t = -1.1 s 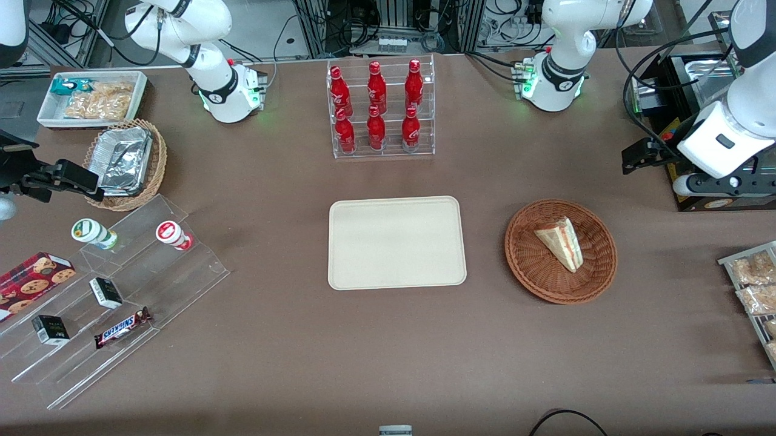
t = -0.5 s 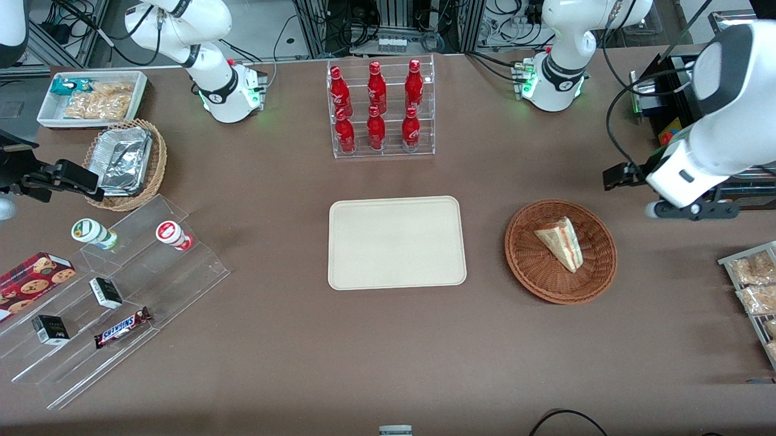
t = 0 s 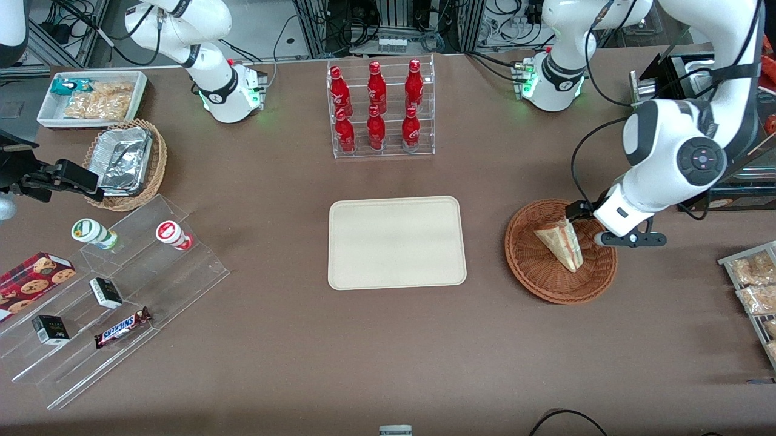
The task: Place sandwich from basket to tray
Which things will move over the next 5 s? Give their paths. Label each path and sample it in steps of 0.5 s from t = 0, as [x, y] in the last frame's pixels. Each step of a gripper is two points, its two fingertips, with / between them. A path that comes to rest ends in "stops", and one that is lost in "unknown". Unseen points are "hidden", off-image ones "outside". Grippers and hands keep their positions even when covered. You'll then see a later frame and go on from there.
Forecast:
wrapped triangular sandwich: [561, 243] [561, 243] [561, 243] [565, 248] [539, 251] [477, 253] [423, 245] [399, 240] stops
gripper: [572, 219]/[608, 220] [555, 233]/[583, 217] [550, 239]/[574, 221] [555, 242]/[565, 232] [550, 236]/[556, 234] [475, 238]/[480, 238] [416, 226]/[421, 225] [394, 223]/[399, 222] [383, 233]/[406, 231] [393, 237]/[429, 231] [461, 248]/[498, 236]

